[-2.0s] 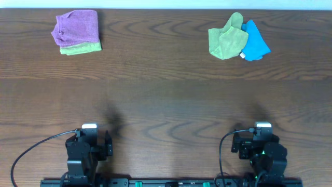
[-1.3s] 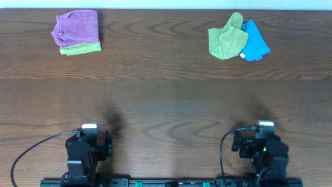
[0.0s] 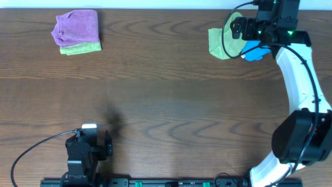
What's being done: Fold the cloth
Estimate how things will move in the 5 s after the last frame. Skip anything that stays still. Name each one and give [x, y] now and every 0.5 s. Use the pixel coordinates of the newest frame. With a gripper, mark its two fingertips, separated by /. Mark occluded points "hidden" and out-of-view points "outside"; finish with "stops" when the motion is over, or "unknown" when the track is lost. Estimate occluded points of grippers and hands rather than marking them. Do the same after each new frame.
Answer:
light green cloth: [228, 38] [228, 38] [227, 38] [225, 44] [224, 77] [222, 112] [208, 103] [193, 95] [184, 90] stops
robot's left gripper: [82, 132]/[107, 131] [82, 132]/[107, 131] [82, 132]/[107, 131] [82, 132]/[107, 131] [82, 132]/[107, 131] [82, 132]/[107, 131] [82, 132]/[107, 131] [82, 132]/[107, 131] [82, 132]/[107, 131] [88, 131]/[113, 131] [89, 130]/[114, 132]
robot's right gripper: [231, 22]/[255, 23] [229, 24]/[251, 27] [224, 34]/[240, 38] [228, 42]/[228, 42] [225, 63]/[225, 63] [220, 115]/[220, 115] [197, 93]/[197, 93] [163, 54]/[183, 45] [182, 84]/[203, 72] [164, 106]/[179, 92] [162, 109]/[177, 95]

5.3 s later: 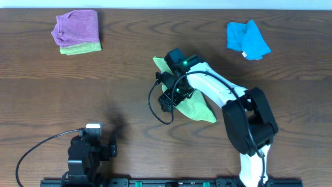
light green cloth: [184, 90] [182, 92] [180, 95] [151, 106] [148, 111] [147, 112] [147, 112] [146, 111] [145, 111] stops
robot's left gripper: [89, 130]/[114, 132] [89, 130]/[114, 132] [89, 130]/[114, 132] [90, 130]/[114, 132] [90, 130]/[114, 131] [76, 124]/[103, 122] [63, 132]/[91, 125] [71, 130]/[98, 125] stops
robot's right gripper: [163, 110]/[177, 97] [169, 101]/[173, 98] [171, 100]/[171, 100] [137, 99]/[137, 97] [132, 116]/[143, 97] [131, 127]/[141, 110] [128, 141]/[137, 124] [122, 145]/[131, 127] [120, 141]/[129, 125] [122, 128]/[122, 128] [129, 112]/[139, 100]

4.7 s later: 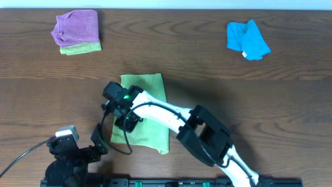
light green cloth: [142, 113] [143, 111] [143, 111] [150, 110] [158, 108] [169, 107] [185, 109] [196, 112] stops
robot's left gripper: [72, 130]/[98, 125] [72, 130]/[98, 125] [72, 130]/[98, 125] [72, 130]/[98, 125] [72, 130]/[98, 125] [74, 131]/[98, 124] [83, 131]/[105, 125] [94, 130]/[115, 123] [113, 101]/[131, 93] [152, 108]/[168, 100] [165, 132]/[183, 123]
robot's right gripper: [126, 128]/[128, 124] [128, 111]/[138, 97] [126, 120]/[135, 107] [131, 112]/[131, 112] [156, 88]/[156, 88] [177, 84]/[177, 84] [203, 99]/[203, 99] [214, 101]/[239, 105] [205, 91]/[228, 92] [202, 92]/[225, 93] [205, 91]/[228, 92]

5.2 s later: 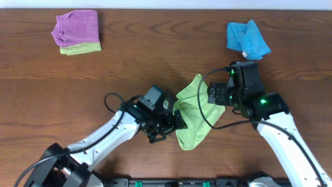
light green cloth: [196, 112] [196, 112] [196, 112] [196, 112] [197, 112] [196, 111] [188, 110] stops
robot's left gripper: [168, 137]/[187, 128] [173, 141]/[192, 129] [179, 144]/[195, 133] [182, 141]/[191, 136] [179, 146]/[188, 140] [187, 144]/[187, 144] [161, 130]/[162, 130] stops
robot's right gripper: [208, 89]/[231, 91] [208, 90]/[231, 92] [208, 90]/[231, 92] [208, 90]/[231, 92] [207, 91]/[230, 92] [206, 91]/[229, 92] [197, 96]/[218, 93] [186, 107]/[205, 101] [189, 109]/[205, 104] [190, 107]/[203, 103] [197, 106]/[197, 106]

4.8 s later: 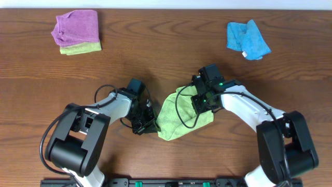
light green cloth: [185, 112] [188, 108] [196, 108] [200, 113] [200, 114] [199, 114] [197, 111] stops
robot's left gripper: [160, 130]/[160, 130] [162, 125]/[162, 125] [163, 121]/[163, 121] [162, 120]/[163, 120] [160, 118]/[161, 118] [160, 118]/[161, 118] [155, 115]/[156, 114] stops
robot's right gripper: [196, 106]/[197, 106] [204, 103]/[204, 103] [218, 116]/[219, 116] [220, 117]/[234, 116] [209, 111]/[221, 108] [214, 110]/[214, 110] [236, 102]/[236, 102] [243, 106]/[257, 107] [232, 104]/[260, 110] [215, 135]/[239, 143] [210, 131]/[228, 144]

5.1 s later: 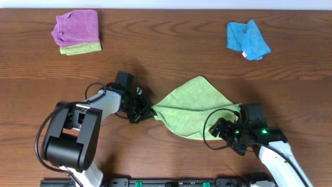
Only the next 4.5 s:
light green cloth: [197, 110] [197, 110] [196, 109] [194, 104] [191, 104] [188, 110] [193, 98] [190, 64] [180, 50] [172, 53]
robot's left gripper: [156, 114]/[157, 114] [156, 114]/[157, 114] [156, 114]/[157, 114] [158, 106]/[158, 106] [153, 110]/[153, 110] [147, 123]/[147, 123] [154, 95]/[154, 95] [145, 49]/[145, 48] [134, 18]/[134, 17] [136, 39]/[136, 39]
robot's right gripper: [210, 129]/[227, 142] [211, 127]/[224, 140] [211, 128]/[220, 138] [212, 115]/[212, 115] [209, 114]/[209, 114] [217, 130]/[217, 130] [210, 93]/[210, 93] [204, 44]/[204, 44] [202, 15]/[202, 15] [197, 43]/[197, 43]

